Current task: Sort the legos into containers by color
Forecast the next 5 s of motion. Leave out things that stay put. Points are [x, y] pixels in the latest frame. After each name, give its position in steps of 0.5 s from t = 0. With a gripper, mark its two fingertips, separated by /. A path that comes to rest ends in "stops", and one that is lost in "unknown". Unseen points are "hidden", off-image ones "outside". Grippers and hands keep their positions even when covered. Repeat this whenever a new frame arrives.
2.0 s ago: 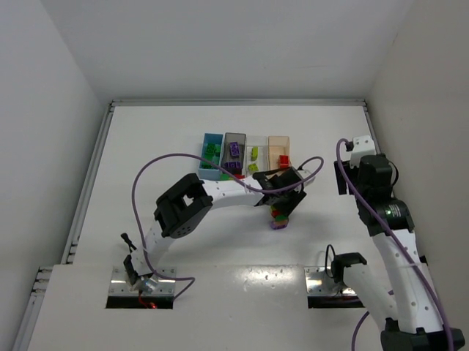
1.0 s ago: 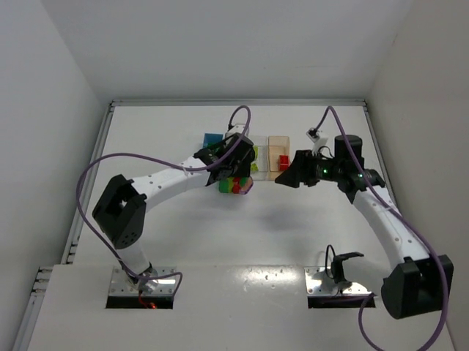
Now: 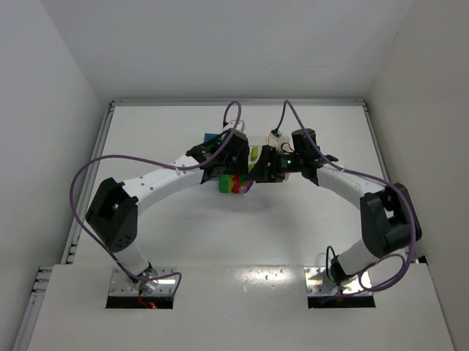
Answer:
purple brick with orange face: [247, 187] [247, 187] [245, 192] [247, 195] [249, 196] [251, 202] [251, 207] [247, 206] stops
small green brick: [243, 181] [243, 181] [242, 185] [243, 188] [245, 189] [247, 194] [247, 199] [243, 199] [242, 198] stops
red curved brick: hidden hidden [226, 172] [210, 196] [206, 221] [210, 234] stops
long lime brick: hidden hidden [220, 169] [204, 192] [200, 219] [204, 233] stops
robot's left gripper: [235, 166]/[247, 167] [234, 165]/[247, 166] [219, 155]/[231, 153] [194, 178]/[206, 177] [200, 217]/[213, 218] [228, 194]/[238, 199] [237, 194]/[240, 200] [238, 194]/[241, 198] [240, 197]/[241, 198] [240, 196]/[242, 198] [240, 193]/[241, 195]
robot's right gripper: [245, 178]/[255, 181] [246, 178]/[250, 179] [244, 186]/[247, 186] [247, 193]/[250, 193] [249, 186]/[252, 185] [250, 194]/[251, 194] [250, 198]/[250, 197] [245, 197]/[245, 196] stops

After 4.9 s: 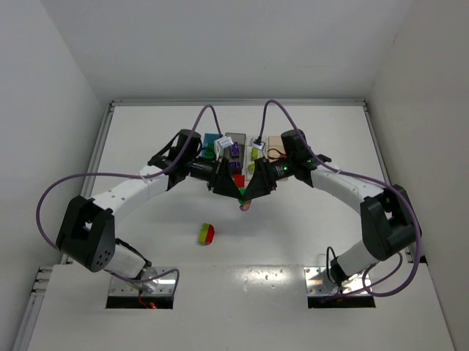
purple brick with orange face: [245, 204] [244, 203] [248, 203] [254, 204] [251, 187] [238, 153] [234, 155] stops
small green brick: [242, 196] [241, 194] [230, 177] [217, 154] [211, 152] stops
robot's left gripper: [241, 194]/[242, 196] [239, 192]/[240, 194] [225, 168]/[227, 169] [210, 154]/[216, 155] [201, 151]/[217, 152] [188, 137]/[210, 140] [186, 161]/[203, 174] [190, 202]/[190, 225] [212, 220]/[197, 242] [215, 218]/[212, 244] [201, 223]/[194, 249]
robot's right gripper: [242, 198]/[242, 197] [242, 198]/[242, 197] [249, 203]/[249, 201] [254, 203]/[254, 201] [251, 188]/[253, 185] [233, 144]/[238, 142] [232, 152]/[240, 150] [231, 147]/[243, 141] [265, 151]/[279, 144] [273, 156]/[287, 151] [274, 158]/[288, 154]

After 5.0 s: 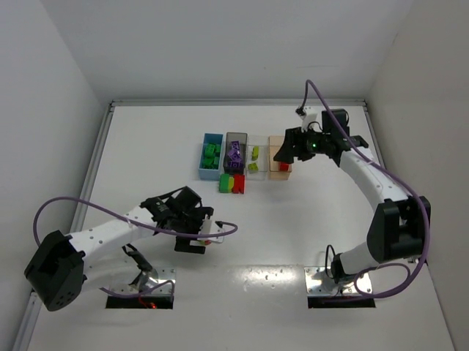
red curved brick: [210, 234] [210, 234] [210, 234] [210, 234] [210, 234] [212, 233] [227, 217] [238, 204] [244, 198] [250, 190] [272, 156]
robot's left gripper: [201, 223]/[194, 249] [203, 223]/[195, 248] [207, 222]/[199, 246] [207, 218]/[199, 241] [210, 220]/[199, 243] [210, 225]/[202, 241] [220, 207]/[221, 225] [231, 195]/[236, 214] [232, 193]/[237, 212] [233, 191]/[238, 210] [219, 203]/[225, 221]
robot's right gripper: [274, 158]/[288, 154] [275, 160]/[288, 156] [276, 162]/[290, 158] [276, 162]/[290, 159] [277, 162]/[291, 159] [278, 164]/[291, 161] [263, 179]/[271, 180] [243, 197]/[248, 198] [238, 201]/[240, 201] [245, 195]/[246, 195] [271, 152]/[275, 151]

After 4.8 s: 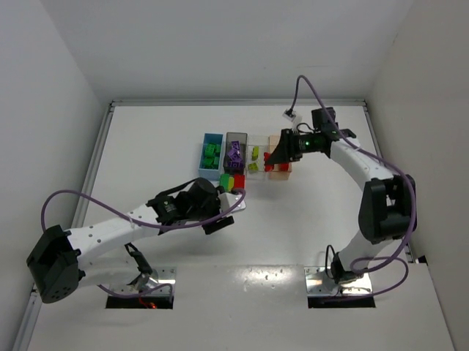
red curved brick: [268, 162] [281, 144] [279, 153] stops
robot's left gripper: [219, 206]/[224, 224] [225, 187]/[232, 205] [232, 159]/[242, 175] [245, 150]/[255, 163] [251, 147]/[262, 161] [240, 153]/[246, 161] [216, 188]/[219, 209] [225, 186]/[222, 208] [232, 173]/[230, 194] [232, 175]/[230, 196] [232, 183]/[230, 199]
robot's right gripper: [266, 162]/[270, 162] [278, 144]/[284, 143] [274, 147]/[289, 146] [285, 122]/[301, 120] [292, 138]/[308, 137] [283, 154]/[296, 151] [272, 172]/[281, 168] [272, 174]/[282, 170] [272, 176]/[282, 172] stops

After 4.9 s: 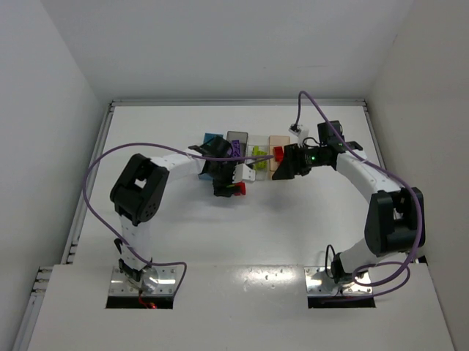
red arched brick: [243, 186] [247, 191] [252, 196] [256, 199] [259, 193] [271, 174] [282, 148] [279, 163] stops
red rounded brick: [237, 186] [242, 191] [247, 197] [250, 201] [247, 200] [237, 205] [238, 204] [239, 202] [246, 196] [251, 192] hidden
small lime brick: [232, 185] hidden hidden hidden hidden hidden hidden hidden hidden [247, 194] [248, 194]
robot's left gripper: [232, 181]/[230, 196] [226, 207]/[226, 224] [235, 198]/[239, 215] [242, 196]/[247, 213] [236, 194]/[241, 212] [228, 202]/[233, 220] [227, 202]/[233, 219] [229, 199]/[235, 217] [240, 187]/[246, 205] [244, 188]/[250, 206] [244, 187]/[250, 205]
robot's right gripper: [272, 177]/[282, 174] [271, 178]/[279, 176] [253, 195]/[260, 199] [251, 195]/[254, 197] [256, 189]/[257, 191] [269, 172]/[273, 173] [280, 146]/[287, 146] [269, 156]/[281, 158] [256, 189]/[259, 191] [252, 193]/[254, 195] [254, 192]/[255, 193]

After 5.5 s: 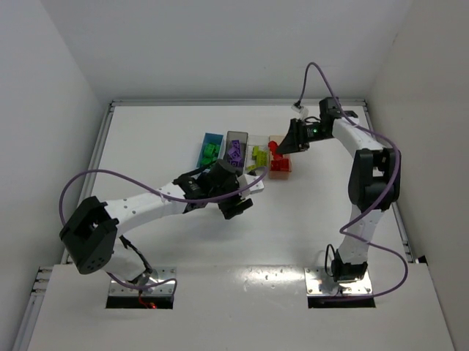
red rounded brick: [275, 150] [283, 140] [281, 156] [281, 156] [281, 156] hidden hidden hidden [281, 156] hidden hidden
small lime brick: hidden hidden hidden hidden hidden hidden hidden hidden [248, 173] [245, 178] [240, 183]
large green brick: hidden hidden hidden hidden hidden hidden hidden hidden [242, 176] [238, 182] [235, 189]
robot's left gripper: [237, 195]/[243, 212] [236, 193]/[242, 210] [236, 190]/[243, 207] [240, 183]/[247, 201] [241, 183]/[249, 200] [240, 184]/[248, 201] [241, 181]/[248, 198] [230, 180]/[242, 202] [227, 184]/[232, 192] [229, 186]/[229, 190] [231, 185]/[232, 187]
robot's right gripper: [275, 153]/[278, 153] [282, 141]/[288, 141] [275, 150]/[286, 150] [256, 174]/[261, 177] [247, 186]/[251, 188] [243, 193]/[247, 195] [243, 195]/[245, 196] [249, 187]/[250, 188] [250, 180]/[250, 181] [246, 185]/[245, 186] [241, 192]/[240, 192]

